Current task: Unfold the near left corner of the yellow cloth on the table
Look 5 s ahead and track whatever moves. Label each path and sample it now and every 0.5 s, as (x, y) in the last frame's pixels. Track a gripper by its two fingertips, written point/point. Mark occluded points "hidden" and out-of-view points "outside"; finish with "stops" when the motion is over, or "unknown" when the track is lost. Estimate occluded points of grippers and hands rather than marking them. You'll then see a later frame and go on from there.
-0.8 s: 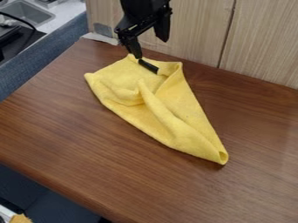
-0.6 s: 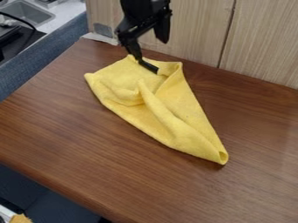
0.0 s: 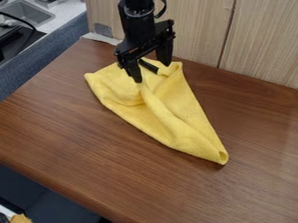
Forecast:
yellow cloth: (156, 105) (156, 105) (156, 105) (156, 105) (155, 108) (151, 112) (142, 116) stops
black robot gripper: (139, 82)/(167, 65) (143, 89)/(163, 78) (147, 94)/(158, 88) (147, 95)/(153, 93) (138, 99)/(145, 96) (118, 127)/(125, 124) (104, 162)/(111, 158) (93, 171)/(113, 157) (86, 161)/(121, 137) (86, 148)/(125, 123) (87, 144)/(126, 121)

